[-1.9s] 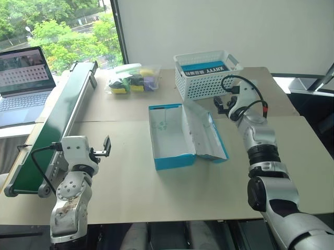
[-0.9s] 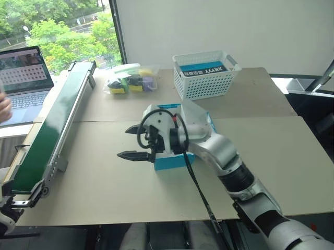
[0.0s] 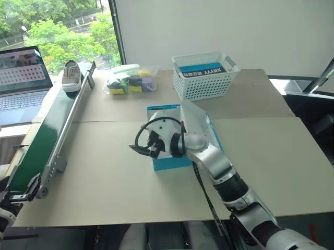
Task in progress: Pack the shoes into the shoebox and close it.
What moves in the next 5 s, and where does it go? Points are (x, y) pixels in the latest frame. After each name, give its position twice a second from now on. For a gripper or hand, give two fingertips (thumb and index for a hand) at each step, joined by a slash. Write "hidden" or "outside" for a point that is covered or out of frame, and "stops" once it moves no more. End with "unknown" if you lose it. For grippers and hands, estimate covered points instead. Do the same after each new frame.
gray sneaker with white sole: (72, 77) (64, 92) (56, 109) (45, 131) (34, 151) (25, 147) (82, 124) (124, 116) (132, 112) (132, 110) (130, 103)
left gripper: (9, 177)/(40, 173) (11, 174)/(42, 170) (12, 174)/(43, 170) (14, 175)/(44, 171) (14, 172)/(45, 169) (10, 165)/(39, 162) (66, 144)/(90, 143) (108, 134)/(129, 136) (115, 129)/(137, 133) (116, 128)/(138, 132) (115, 130)/(143, 136)
right gripper: (129, 145)/(148, 132) (128, 142)/(147, 129) (129, 138)/(148, 126) (129, 136)/(148, 123) (130, 134)/(147, 119) (130, 130)/(147, 115) (138, 125)/(150, 123) (140, 114)/(152, 123) (137, 103)/(146, 116) (135, 103)/(140, 109) (135, 97)/(139, 101)

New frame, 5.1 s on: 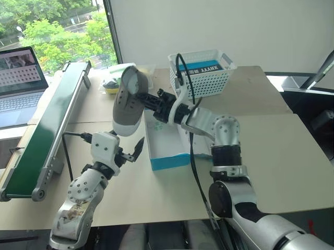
gray sneaker with white sole: (130, 101) (161, 115) (173, 136) (174, 136) stops
gray sneaker with white sole: hidden hidden hidden hidden hidden hidden (74, 72) (69, 81) (61, 96) (51, 115) (39, 138)
left gripper: (115, 130)/(145, 136) (129, 135)/(150, 148) (135, 137)/(157, 149) (103, 143)/(128, 152) (64, 151)/(93, 155) (25, 158)/(58, 158) (24, 166)/(57, 166) (23, 168)/(56, 167) (21, 168)/(54, 167) (17, 171)/(49, 171) (14, 160)/(45, 158)
right gripper: (136, 95)/(139, 99) (163, 109)/(165, 113) (173, 129)/(175, 132) (161, 132)/(165, 128) (146, 136)/(153, 124) (131, 141)/(141, 120) (126, 147)/(137, 127) (129, 147)/(141, 128) (131, 148)/(143, 130) (134, 143)/(146, 127) (135, 140)/(149, 126)
human hand: outside outside outside outside outside outside (68, 67)/(79, 62) (2, 101)/(6, 104) outside outside outside

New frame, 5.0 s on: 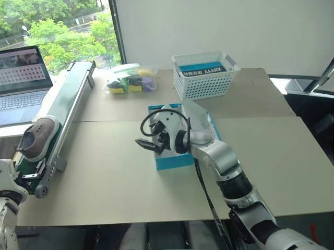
gray sneaker with white sole: (39, 138) (30, 158) (35, 150) (62, 135) (112, 126) (152, 119) (158, 122) (165, 124) (164, 132) (163, 138) (163, 141)
left gripper: (14, 160)/(45, 158) (15, 164)/(43, 165) (20, 157)/(46, 157) (47, 141)/(72, 143) (98, 132)/(119, 136) (139, 123)/(157, 129) (135, 132)/(154, 140) (131, 141)/(151, 152) (133, 141)/(153, 153) (135, 140)/(156, 152) (134, 139)/(155, 151)
right gripper: (135, 140)/(149, 126) (137, 137)/(151, 123) (139, 128)/(155, 117) (137, 120)/(152, 115) (141, 118)/(151, 119) (145, 117)/(149, 120) (153, 119)/(157, 122) (161, 121)/(164, 125) (160, 124)/(164, 127) (159, 121)/(165, 124) (168, 116)/(174, 119)

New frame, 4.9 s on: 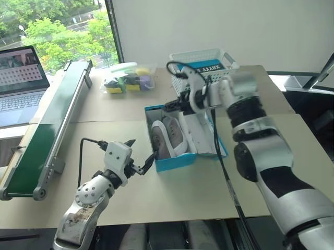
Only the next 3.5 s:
blue shoebox with hinged lid: (185, 136) (185, 136) (186, 136) (188, 136) (190, 132) (169, 129) (169, 132) (169, 136)
left gripper: (136, 139)/(157, 151) (129, 137)/(148, 151) (123, 136)/(138, 151) (119, 135)/(130, 153) (121, 137)/(132, 155) (117, 142)/(130, 159) (114, 142)/(129, 157) (110, 141)/(128, 154)
right gripper: (162, 108)/(168, 111) (194, 147)/(201, 149) (203, 159)/(209, 159) (211, 157)/(215, 155) (218, 141)/(222, 140) (188, 110)/(192, 108) (174, 120)/(175, 115) (161, 130)/(158, 123)
human hand: outside outside outside (2, 130)/(4, 133) (1, 136)/(2, 139) (3, 133)/(7, 138) (7, 139)/(11, 144) (12, 145)/(16, 151)

